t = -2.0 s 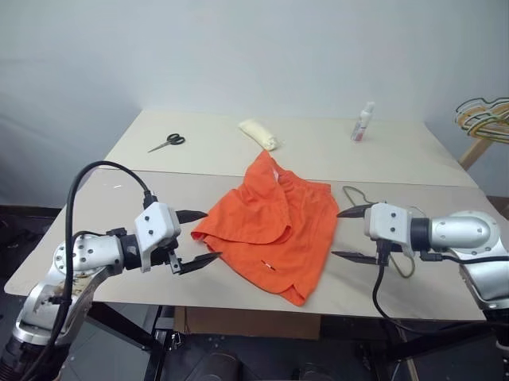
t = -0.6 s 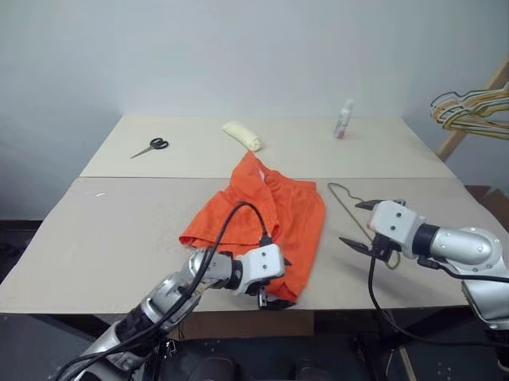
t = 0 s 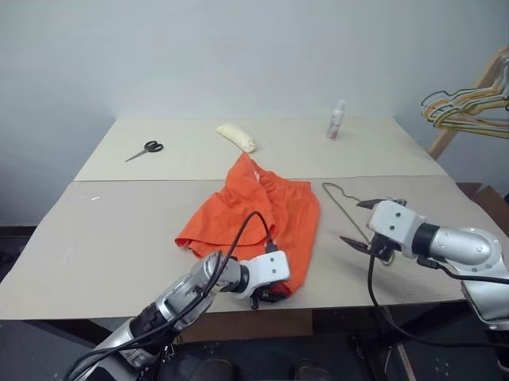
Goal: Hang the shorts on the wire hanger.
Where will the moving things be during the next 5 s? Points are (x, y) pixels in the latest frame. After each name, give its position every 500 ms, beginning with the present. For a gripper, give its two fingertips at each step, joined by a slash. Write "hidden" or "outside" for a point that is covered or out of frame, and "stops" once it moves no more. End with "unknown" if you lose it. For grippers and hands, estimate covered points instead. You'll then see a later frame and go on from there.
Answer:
orange shorts: (253, 226) (245, 224) (226, 223) (220, 223) (213, 223) (210, 223) (207, 224) (207, 224) (226, 228) (239, 207) (219, 64)
left gripper: (289, 291)/(289, 295) (267, 280)/(267, 284) (199, 258)/(199, 262) (182, 246)/(182, 250) (166, 233)/(166, 237) (156, 223)/(156, 227) (152, 227)/(153, 230) (151, 229)/(152, 232) (172, 223)/(173, 226) (164, 200)/(165, 203) (107, 0)/(111, 0)
right gripper: (356, 205)/(340, 237) (358, 204)/(341, 235) (325, 214)/(317, 244) (297, 215)/(293, 245) (274, 216)/(273, 245) (281, 230)/(285, 262) (269, 219)/(270, 249) (276, 229)/(276, 238) (303, 238)/(303, 242) (321, 224)/(320, 229) (338, 40)/(335, 45)

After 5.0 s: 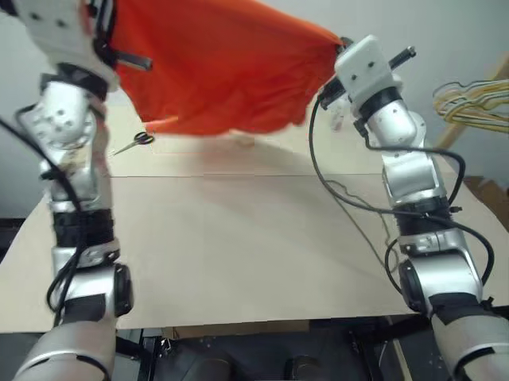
orange shorts: (219, 64) (224, 211) (227, 242) (228, 244) (227, 246) (223, 249) (223, 250) (222, 250) (218, 251) stops
green wire hanger: (369, 218) (346, 217) (360, 218) (363, 221) (362, 221) (355, 220) (349, 220) (321, 165) (276, 134) (256, 141) (250, 142)
left gripper: (107, 0)/(111, 0) (156, 232)/(157, 236) (165, 292)/(167, 301) (167, 245)/(175, 284) (186, 230)/(194, 277) (206, 235)/(213, 283) (213, 240)/(220, 285) (225, 190)/(245, 210) (238, 154)/(261, 153) (241, 142)/(252, 139) (236, 140)/(239, 140)
right gripper: (338, 40)/(335, 45) (297, 220)/(297, 224) (306, 261)/(306, 271) (340, 210)/(327, 234) (355, 212)/(339, 228) (351, 231)/(343, 241) (351, 237)/(349, 241) (331, 199)/(329, 201) (293, 182)/(292, 185) (282, 189)/(278, 194) (287, 194)/(279, 209)

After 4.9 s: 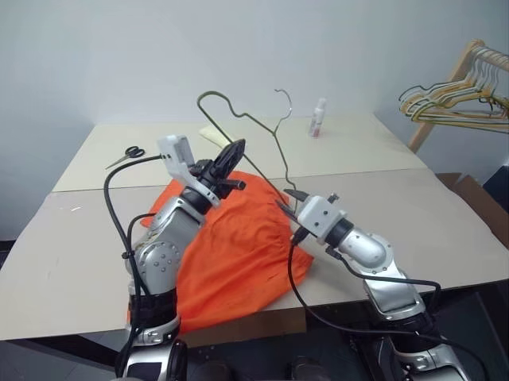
orange shorts: (216, 251) (215, 252) (217, 251) (218, 251) (220, 250) (220, 250) (219, 250) (221, 250) (218, 254) (225, 251) (233, 247)
green wire hanger: (253, 142) (236, 141) (228, 143) (228, 140) (239, 125) (312, 184) (351, 235) (348, 247) (328, 243) (307, 224) (300, 206)
left gripper: (242, 140)/(245, 140) (212, 141)/(215, 142) (194, 139)/(197, 141) (192, 136)/(194, 139) (222, 175)/(225, 187) (226, 223)/(226, 253) (226, 245)/(224, 285) (226, 252)/(224, 292) (224, 255)/(221, 295) (225, 254)/(223, 294) (227, 237)/(227, 277)
right gripper: (283, 190)/(275, 200) (302, 210)/(293, 245) (280, 222)/(279, 249) (273, 231)/(273, 242) (274, 228)/(273, 231) (336, 263)/(335, 266) (377, 292)/(376, 296) (379, 299)/(379, 303) (365, 296)/(365, 299) (339, 271)/(339, 274) (332, 254)/(332, 256)

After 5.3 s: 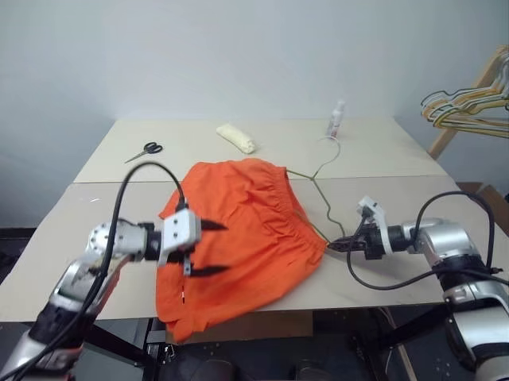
orange shorts: (237, 244) (226, 248) (219, 252) (217, 254) (215, 254) (209, 256) (209, 256) (208, 258) (222, 254) (241, 246) (260, 239)
green wire hanger: (296, 197) (273, 196) (257, 202) (253, 204) (250, 204) (241, 195) (239, 195) (231, 198) (235, 197) (245, 194) (254, 191)
left gripper: (228, 229)/(230, 268) (235, 160)/(238, 198) (238, 170)/(232, 203) (235, 183)/(232, 205) (229, 189)/(232, 198) (220, 188)/(223, 192) (220, 189)/(222, 192) (209, 189)/(211, 194) (210, 187)/(212, 193) (218, 183)/(219, 189) (225, 180)/(225, 185)
right gripper: (328, 244)/(328, 247) (320, 235)/(320, 238) (312, 232)/(312, 236) (310, 230)/(310, 233) (316, 227)/(313, 232) (343, 217)/(328, 238) (298, 237)/(285, 246) (294, 236)/(291, 239) (298, 224)/(297, 227) (302, 207)/(301, 211) (307, 189)/(306, 195)

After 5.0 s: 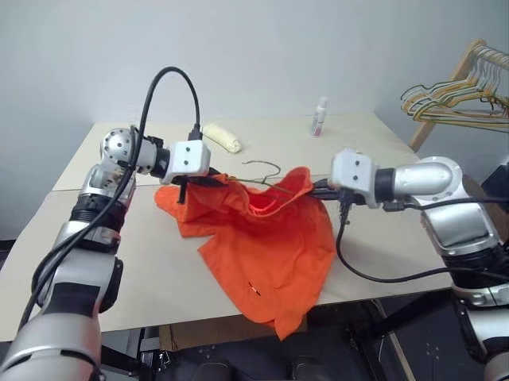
orange shorts: (262, 239) (262, 242) (263, 244) (264, 246) (271, 245) (310, 233) (391, 213) (454, 211) (466, 232) (463, 229) (463, 229)
green wire hanger: (254, 191) (255, 195) (257, 198) (259, 201) (272, 197) (336, 184) (404, 171) hidden hidden hidden hidden
left gripper: (225, 179)/(226, 185) (226, 183)/(227, 189) (228, 185)/(230, 192) (229, 186)/(232, 193) (221, 170)/(226, 189) (216, 146)/(227, 184) (234, 148)/(247, 186) (249, 145)/(264, 185) (255, 141)/(273, 180) (257, 143)/(274, 184) (258, 145)/(275, 187)
right gripper: (307, 188)/(306, 194) (303, 185)/(298, 211) (304, 190)/(295, 220) (303, 198)/(295, 219) (311, 206)/(307, 213) (360, 203)/(358, 207) (410, 194)/(408, 198) outside outside outside outside

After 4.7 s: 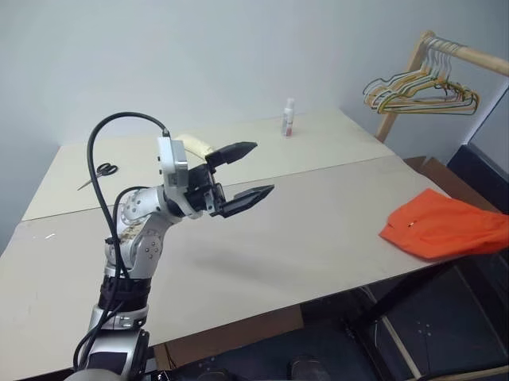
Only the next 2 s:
orange shorts: (462, 228) (463, 229) (463, 231) (461, 231) (483, 250)
left gripper: (258, 144)/(275, 186) (258, 146)/(274, 187) (262, 148)/(277, 191) (245, 159)/(262, 197) (216, 181)/(236, 213)

